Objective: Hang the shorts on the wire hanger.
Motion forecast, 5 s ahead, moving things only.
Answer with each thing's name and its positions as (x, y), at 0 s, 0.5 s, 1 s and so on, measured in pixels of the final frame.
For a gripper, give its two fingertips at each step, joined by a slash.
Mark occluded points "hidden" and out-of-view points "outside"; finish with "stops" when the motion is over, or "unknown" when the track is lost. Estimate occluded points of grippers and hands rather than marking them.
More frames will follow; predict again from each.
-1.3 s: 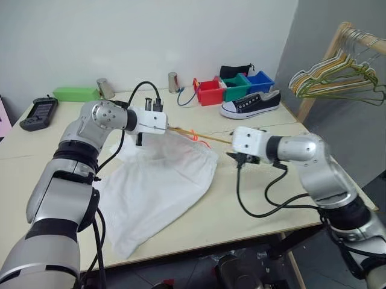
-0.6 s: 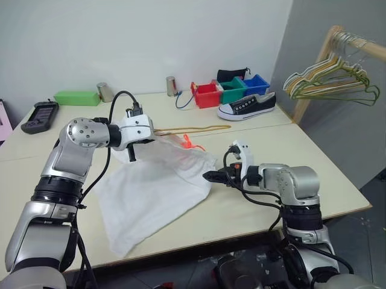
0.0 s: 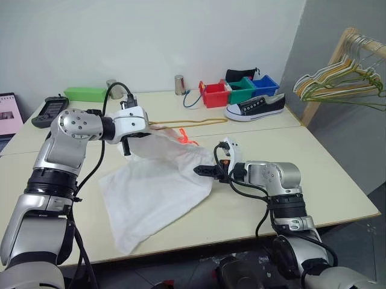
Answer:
white shorts with orange drawstring: (153, 182) (154, 182) (160, 180) (180, 176) (181, 177) (194, 174) (210, 169) stops
yellow wire hanger: (174, 125) (174, 126) (173, 128) (171, 137) (173, 140) (188, 139) (203, 138) (204, 139) (205, 140) (206, 139) (209, 137)
left gripper: (151, 129)/(151, 134) (151, 129)/(151, 134) (152, 132)/(152, 137) (152, 147)/(154, 150) (150, 147)/(150, 150) (162, 142)/(162, 146) (178, 139)/(178, 143) (178, 140)/(178, 143) (179, 140)/(179, 144) (179, 136)/(179, 144) (179, 127)/(180, 145)
right gripper: (194, 168)/(194, 170) (203, 159)/(202, 161) (210, 155)/(209, 157) (230, 138)/(228, 141) (226, 136)/(222, 141) (217, 131)/(212, 137) (220, 133)/(215, 145) (229, 137)/(225, 159) (230, 136)/(230, 153) (233, 143)/(232, 147) (236, 144)/(235, 148)

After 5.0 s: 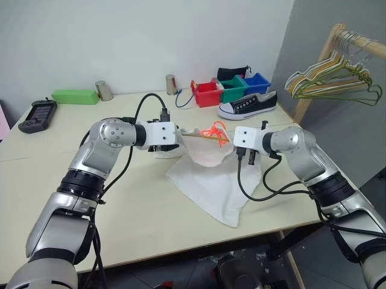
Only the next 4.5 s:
white shorts with orange drawstring: (210, 167) (209, 168) (217, 175) (267, 172) (335, 154) (344, 148) (341, 151) (338, 154) (334, 159) (363, 184)
yellow wire hanger: (209, 137) (217, 138) (244, 146) (320, 152) (382, 121) (385, 114) (372, 114) (373, 114) (363, 110) hidden
left gripper: (179, 127)/(180, 145) (173, 111)/(176, 140) (179, 108)/(189, 137) (230, 123)/(244, 151) (269, 98)/(288, 129) (268, 105)/(286, 135) (265, 104)/(284, 134) (255, 107)/(273, 134) (214, 119)/(235, 137) (139, 148)/(171, 150)
right gripper: (236, 144)/(235, 148) (241, 148)/(239, 151) (260, 177)/(258, 180) (310, 182)/(309, 185) (372, 150)/(370, 154) (375, 138)/(373, 143) (373, 134)/(370, 137) (369, 129)/(337, 131) (338, 128)/(304, 130) (261, 132)/(230, 137)

